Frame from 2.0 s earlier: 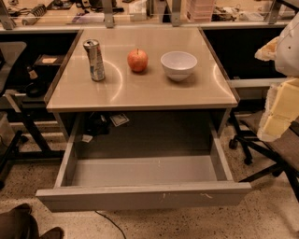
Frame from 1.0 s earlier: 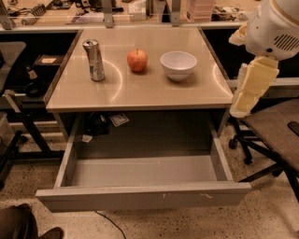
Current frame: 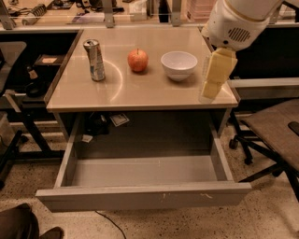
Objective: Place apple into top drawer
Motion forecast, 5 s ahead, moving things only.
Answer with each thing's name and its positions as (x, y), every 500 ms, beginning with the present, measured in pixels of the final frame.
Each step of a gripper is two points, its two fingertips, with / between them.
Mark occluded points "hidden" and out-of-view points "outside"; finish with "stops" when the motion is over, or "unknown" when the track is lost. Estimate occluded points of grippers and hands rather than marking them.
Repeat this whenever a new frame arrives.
robot gripper with yellow fingers: (205, 101)/(202, 33) (185, 86)/(185, 28) (169, 76)/(170, 25) (157, 71)/(158, 24) (152, 72)/(153, 27) (150, 71)/(151, 28) (144, 71)/(145, 30) (140, 70)/(142, 30) (135, 70)/(138, 31) (133, 71)/(135, 34) (134, 74)/(137, 38)

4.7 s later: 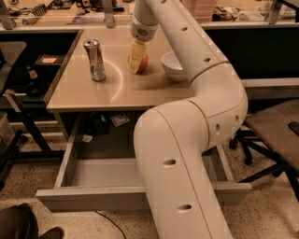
red apple: (138, 61) (138, 61) (138, 61) (138, 60) (138, 60) (138, 60) (138, 60) (139, 55) (142, 50) (146, 51) (152, 50)
robot gripper with yellow fingers: (133, 72)/(135, 35) (135, 74)/(138, 39) (136, 74)/(139, 43) (137, 72)/(139, 49) (138, 70)/(140, 54) (138, 70)/(140, 56) (138, 70)/(140, 56) (140, 66)/(141, 50) (143, 61)/(144, 46) (147, 62)/(148, 46) (152, 62)/(154, 45)

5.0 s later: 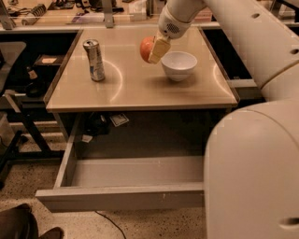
red apple: (152, 50) (150, 57) (151, 62) (154, 66) (157, 70) (159, 84) (160, 94) (157, 106) (141, 133) (138, 135) (133, 141)
robot gripper with yellow fingers: (152, 62)/(154, 45) (150, 69)/(152, 51) (151, 75)/(153, 56) (154, 80)/(156, 61) (156, 85)/(158, 65) (158, 100)/(160, 78) (159, 111)/(161, 87) (156, 124)/(158, 100) (141, 150)/(143, 126) (138, 153)/(140, 129) (133, 157)/(135, 135)

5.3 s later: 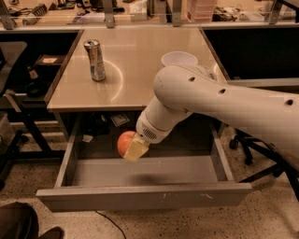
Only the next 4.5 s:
red apple: (130, 144) (128, 145) (125, 148) (123, 151) (122, 155) (122, 160) (123, 163) stops
robot gripper with yellow fingers: (129, 159)/(132, 139) (126, 159)/(129, 139) (124, 162)/(127, 142) (121, 166)/(125, 146) (120, 169)/(124, 151) (119, 173)/(124, 155) (120, 177)/(124, 158) (120, 177)/(124, 158) (120, 177)/(124, 158) (116, 182)/(123, 147)

